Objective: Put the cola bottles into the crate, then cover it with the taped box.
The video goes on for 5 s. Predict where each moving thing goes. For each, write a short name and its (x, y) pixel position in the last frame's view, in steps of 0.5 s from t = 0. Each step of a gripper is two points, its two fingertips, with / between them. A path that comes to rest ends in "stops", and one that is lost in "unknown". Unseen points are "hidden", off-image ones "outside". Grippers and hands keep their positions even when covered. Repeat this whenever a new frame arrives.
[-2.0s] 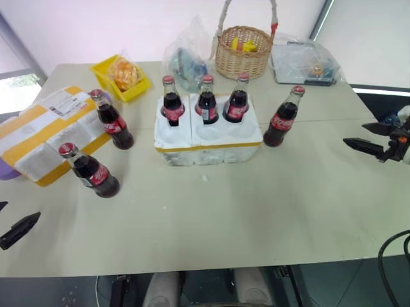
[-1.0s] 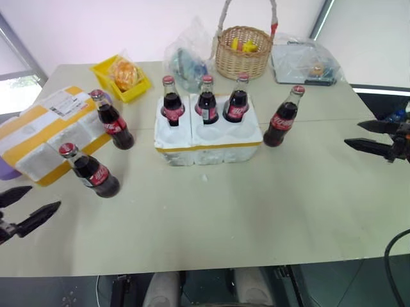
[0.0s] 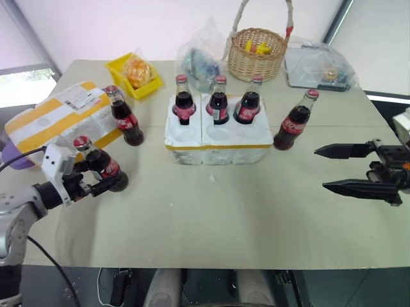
glass cola bottle: (102, 166) (113, 148) (130, 117) (186, 78) (219, 95) (224, 113) (221, 121) stops
left gripper: (101, 162)/(122, 176) (118, 140)/(139, 156) (137, 111)/(157, 131) (194, 78)/(210, 98) (226, 95)/(238, 110) (230, 109)/(243, 127) (207, 112)/(224, 133) (150, 113)/(170, 131) (92, 114)/(117, 128) (106, 109)/(128, 121) (124, 113)/(142, 122)
right gripper: (314, 152)/(322, 185) (316, 151)/(323, 184) (316, 152)/(322, 186) (316, 149)/(321, 182) (318, 144)/(320, 176) (311, 144)/(310, 174) (296, 143)/(293, 170) (295, 138)/(292, 166) (294, 134)/(291, 162) (295, 131)/(291, 158) (295, 130)/(290, 157)

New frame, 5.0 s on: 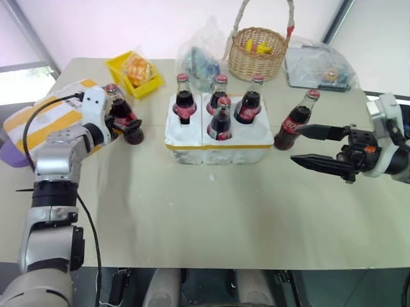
glass cola bottle: (125, 118) (130, 109) (141, 86) (158, 86) (168, 95) (178, 104) (181, 118) (182, 123) stops
left gripper: (124, 113)/(142, 122) (135, 105)/(149, 114) (148, 84)/(164, 97) (166, 85)/(182, 99) (175, 94)/(189, 108) (184, 104)/(197, 118) (180, 110)/(193, 128) (174, 105)/(189, 127) (144, 132)/(151, 161) (139, 133)/(149, 161) (141, 130)/(152, 159)
right gripper: (295, 130)/(290, 157) (295, 131)/(290, 158) (294, 133)/(288, 160) (295, 134)/(288, 160) (295, 133)/(288, 160) (295, 133)/(287, 160) (295, 132)/(287, 159) (295, 132)/(287, 158) (311, 134)/(298, 152) (314, 124)/(296, 135) (304, 119)/(285, 126)

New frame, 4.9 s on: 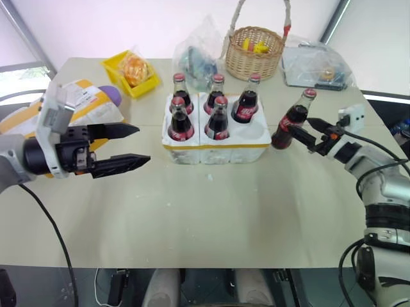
glass cola bottle: (294, 122) (294, 122) (297, 121) (291, 93) (269, 97) (253, 116) (252, 121) stops
left gripper: (140, 129)/(151, 157) (145, 134)/(154, 164) (154, 143)/(161, 175) (157, 141)/(165, 172) (159, 139)/(168, 171) (157, 136)/(167, 168) (114, 141)/(134, 166) (25, 173)/(51, 186) (9, 166)/(31, 182) (15, 151)/(30, 167) (21, 145)/(29, 156)
right gripper: (306, 119)/(288, 127) (293, 117)/(275, 125) (295, 118)/(280, 125) (282, 94)/(268, 104) (262, 98)/(247, 111) (250, 111)/(233, 130) (264, 112)/(251, 133) (313, 108)/(303, 133) (307, 110)/(305, 144) (297, 113)/(300, 153) (297, 108)/(299, 148)

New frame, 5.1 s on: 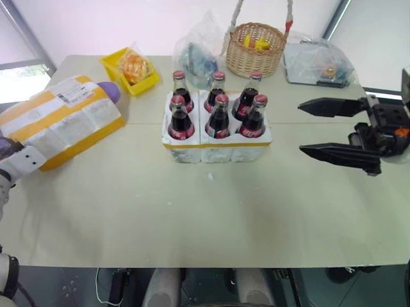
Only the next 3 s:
white foam box with yellow tape: (60, 123) (69, 102) (152, 31) (222, 70) (222, 88) (220, 101) (220, 101)
left gripper: (22, 143)/(28, 154) (13, 115)/(19, 127) (68, 35)/(74, 49) (145, 54)/(147, 67) (151, 79)/(153, 91) (150, 90)/(152, 104) (123, 131)/(138, 165)
right gripper: (297, 107)/(299, 147) (301, 107)/(300, 144) (306, 115)/(302, 146) (306, 111)/(300, 142) (303, 111)/(297, 139) (301, 112)/(295, 139) (300, 111)/(295, 138)

